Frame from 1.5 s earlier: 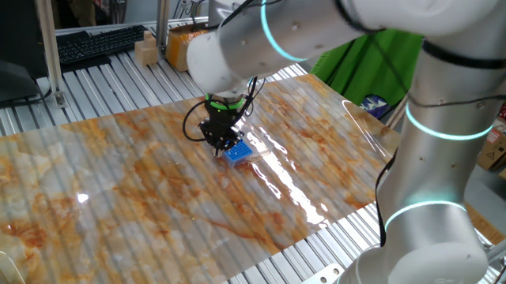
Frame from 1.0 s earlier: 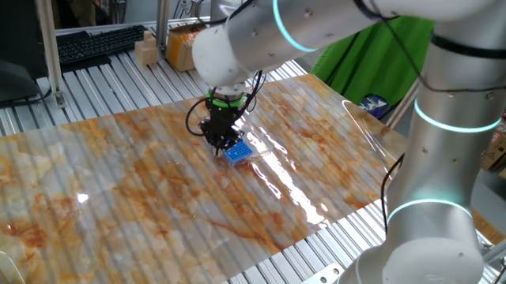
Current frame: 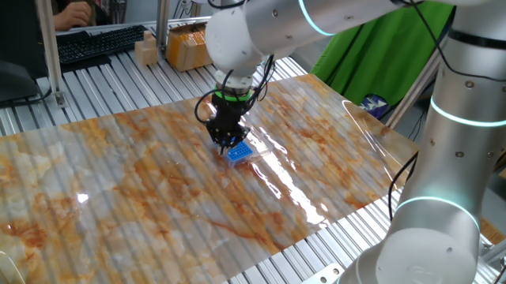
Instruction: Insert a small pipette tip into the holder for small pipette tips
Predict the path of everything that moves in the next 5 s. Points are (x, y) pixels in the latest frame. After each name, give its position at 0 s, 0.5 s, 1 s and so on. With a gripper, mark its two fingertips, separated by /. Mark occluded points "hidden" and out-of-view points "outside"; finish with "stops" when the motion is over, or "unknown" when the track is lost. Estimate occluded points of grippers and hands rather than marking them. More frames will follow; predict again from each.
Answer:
small clear pipette tip: (222, 155) (223, 154) (225, 153) (226, 152) (227, 148) (229, 145) (229, 142) stops
gripper: (222, 154)/(223, 154) (223, 154)/(224, 154) (224, 153)/(225, 153) (225, 150)/(225, 150) (226, 146)/(227, 146) (228, 143)/(228, 143) stops

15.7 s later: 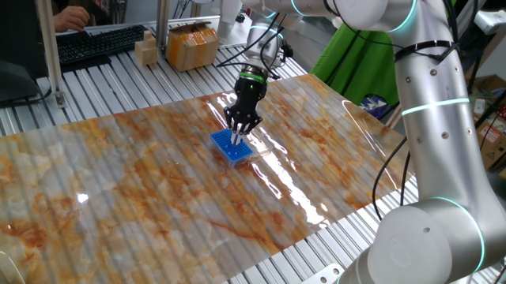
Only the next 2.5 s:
gripper: (234, 145)/(234, 146) (231, 144)/(237, 146) (234, 140)/(240, 142) (237, 137)/(241, 138) (237, 136)/(238, 136) (236, 135)/(236, 135)

